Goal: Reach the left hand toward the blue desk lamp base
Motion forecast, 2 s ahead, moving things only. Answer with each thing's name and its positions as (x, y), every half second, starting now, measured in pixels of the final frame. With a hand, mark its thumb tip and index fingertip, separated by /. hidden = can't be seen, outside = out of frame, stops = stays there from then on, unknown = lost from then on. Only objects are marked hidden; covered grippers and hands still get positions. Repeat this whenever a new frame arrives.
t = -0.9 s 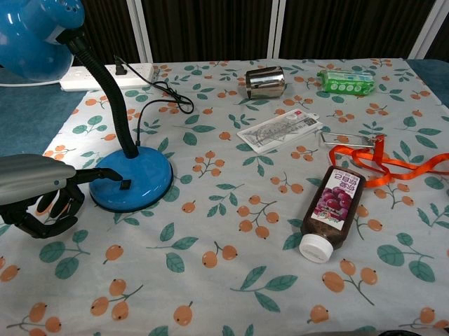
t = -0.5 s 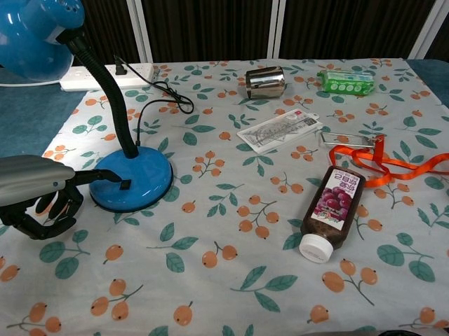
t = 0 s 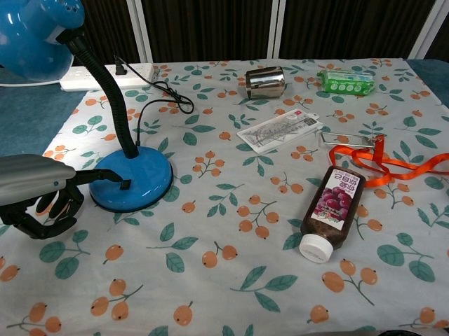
left robot hand: (75, 220)/(121, 180) (78, 223)/(127, 185) (81, 224)/(129, 184) (81, 221)/(128, 178) (76, 208)/(123, 159)

